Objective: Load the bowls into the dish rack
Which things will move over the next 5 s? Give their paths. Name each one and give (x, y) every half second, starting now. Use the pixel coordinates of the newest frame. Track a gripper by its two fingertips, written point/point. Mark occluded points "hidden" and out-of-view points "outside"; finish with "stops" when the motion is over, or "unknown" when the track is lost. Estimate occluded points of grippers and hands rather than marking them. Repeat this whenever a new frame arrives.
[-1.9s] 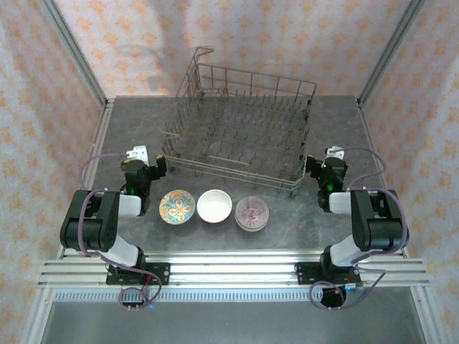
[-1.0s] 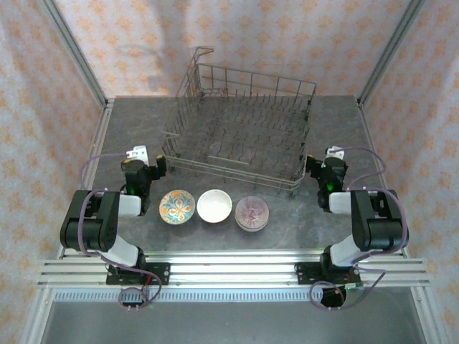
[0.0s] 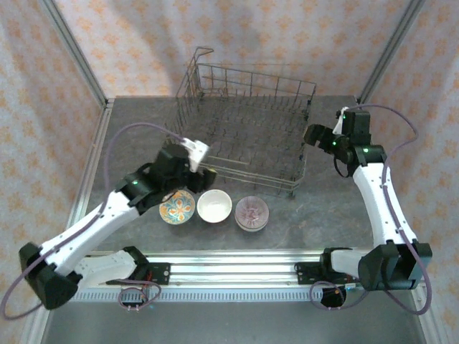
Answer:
purple patterned bowl: (252, 212) (252, 212) (252, 212) (252, 212) (252, 212) (253, 213) (253, 215) (254, 215) (254, 209) (250, 200) (252, 183)
robot's left gripper: (196, 162)/(212, 172) (235, 189)/(243, 199) (240, 201)/(247, 208) (237, 199)/(245, 206) (239, 202)/(245, 207) (241, 203)/(243, 205) (242, 203)/(242, 203) (243, 204)/(243, 204) (242, 199)/(243, 199) (238, 190)/(238, 190) (240, 175)/(240, 175)
robot's right gripper: (310, 134)/(333, 143) (301, 146)/(322, 154) (296, 152)/(318, 158) (296, 154)/(317, 160) (295, 156)/(316, 162) (294, 158)/(315, 163) (293, 157)/(314, 163) (293, 158)/(314, 163) (292, 157)/(312, 162) (282, 159)/(300, 162) (276, 158)/(292, 161)

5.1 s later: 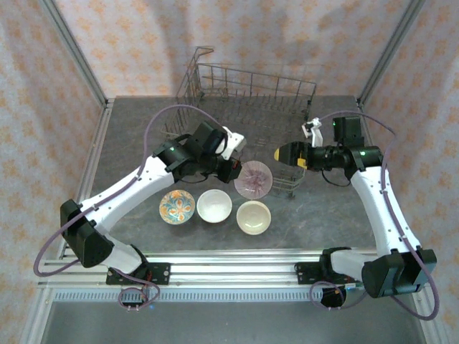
purple patterned bowl: (253, 180) (261, 158) (265, 153) (270, 147) (273, 144) (273, 145) (274, 145) (275, 145) (272, 147) (273, 146) (277, 142)
robot's left gripper: (240, 171)/(240, 171) (248, 151)/(248, 151) (254, 142)/(254, 142) (258, 138)/(258, 138) (260, 136)/(260, 137) (259, 138)/(259, 138) (261, 137)/(261, 138) (258, 135)/(265, 138) (261, 137)/(261, 137) (261, 138)/(261, 138) (265, 132)/(265, 132)
robot's right gripper: (276, 156)/(291, 160) (274, 147)/(286, 151) (272, 144)/(283, 149) (271, 145)/(280, 151) (272, 145)/(280, 149) (275, 144)/(282, 147) (277, 144)/(284, 147) (279, 145)/(285, 147) (279, 143)/(285, 145) (275, 140)/(284, 145) (274, 135)/(285, 141)

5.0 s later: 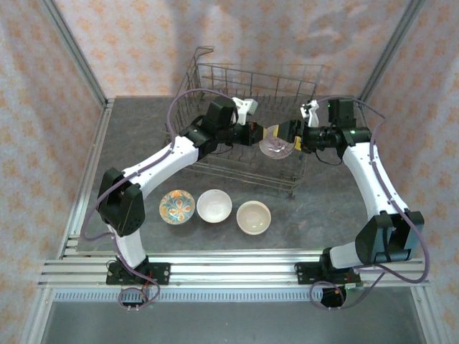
purple patterned bowl: (277, 142) (280, 140) (280, 141) (283, 134) (285, 128) (287, 130) (290, 130) (288, 133) stops
robot's left gripper: (265, 132)/(265, 132) (268, 128)/(268, 128) (268, 129)/(268, 129) (269, 125)/(269, 125) (272, 117)/(272, 117) (274, 120)/(275, 120) (277, 120)/(277, 120) (277, 125)/(277, 125) stops
robot's right gripper: (274, 134)/(285, 141) (277, 131)/(288, 140) (281, 131)/(293, 141) (280, 132)/(293, 144) (279, 130)/(290, 143) (281, 128)/(290, 140) (285, 132)/(292, 141) (285, 130)/(295, 141) stops

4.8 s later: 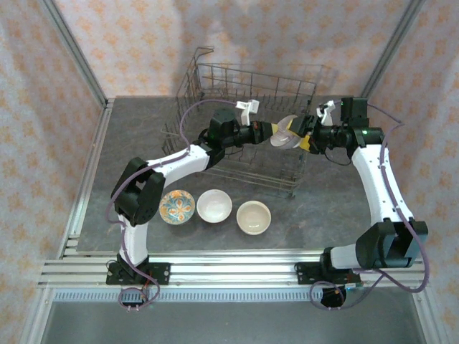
purple patterned bowl: (288, 133) (289, 135) (289, 136) (291, 136) (292, 135) (290, 134) (288, 135) (286, 140) (284, 145) (282, 148) (283, 150)
robot's left gripper: (276, 128)/(277, 128) (276, 129)/(279, 129) (274, 132)/(279, 131) (269, 131)/(277, 131) (252, 118)/(266, 119) (201, 91)/(218, 90) (174, 92)/(192, 89) (173, 96)/(191, 93) (175, 99)/(192, 97) (175, 99)/(192, 98) (175, 103)/(192, 101)
robot's right gripper: (287, 129)/(295, 140) (288, 132)/(297, 141) (286, 133)/(296, 142) (286, 136)/(298, 145) (286, 132)/(299, 139) (281, 128)/(298, 131) (280, 133)/(298, 135) (277, 139)/(294, 139) (276, 143)/(292, 143) (275, 148)/(290, 149) (275, 148)/(292, 150)

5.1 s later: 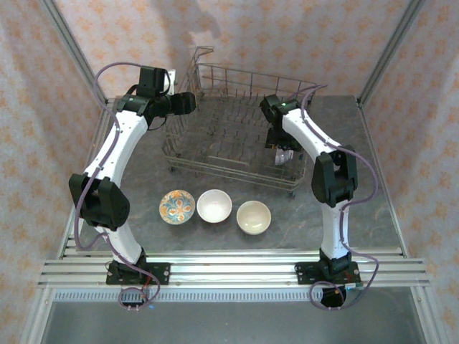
purple patterned bowl: (284, 150) (285, 150) (285, 150) (293, 149) (301, 148) (306, 147) stops
wire dish rack: (241, 129) (241, 129) (241, 129) (248, 128) (255, 127) (260, 127) stops
robot's left gripper: (175, 104)/(191, 102) (161, 101)/(178, 98) (168, 121)/(184, 118) (177, 129)/(193, 127) (193, 117)/(210, 116) (183, 113)/(202, 117) (233, 165)/(243, 174) (248, 192)/(255, 202) (244, 198)/(252, 206) (244, 202)/(252, 210) (247, 205)/(252, 211)
robot's right gripper: (276, 148)/(295, 149) (275, 138)/(298, 140) (272, 128)/(296, 129) (299, 117)/(320, 124) (290, 117)/(311, 123) (285, 119)/(306, 123) (288, 133)/(311, 138) (294, 141)/(317, 146) stops

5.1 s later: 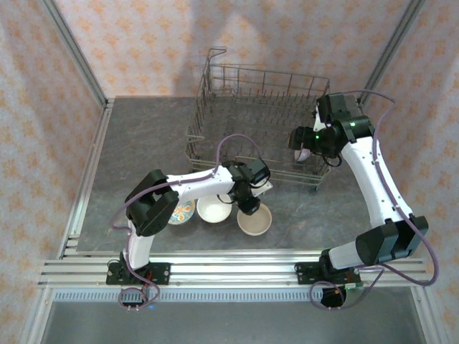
cream bowl: (255, 219) (257, 214) (260, 210) (265, 188) (269, 145) (273, 123) (280, 113) (285, 111) (287, 113) (288, 115) (290, 116)
robot's left gripper: (248, 206)/(252, 210) (249, 208)/(250, 209) (249, 202)/(250, 203) (256, 178)/(257, 179) (258, 134)/(259, 134) (263, 120)/(264, 120) (271, 112)/(272, 111) (277, 114)/(278, 114) (282, 114)/(283, 114) (283, 118)/(284, 118) (282, 121)/(287, 119)
robot's right gripper: (294, 144)/(318, 149) (294, 145)/(317, 150) (294, 144)/(317, 150) (292, 133)/(314, 140) (293, 104)/(312, 113) (287, 101)/(301, 112) (283, 107)/(295, 118) (284, 108)/(296, 119) (286, 109)/(298, 120) (288, 112)/(299, 122) (288, 114)/(299, 124)

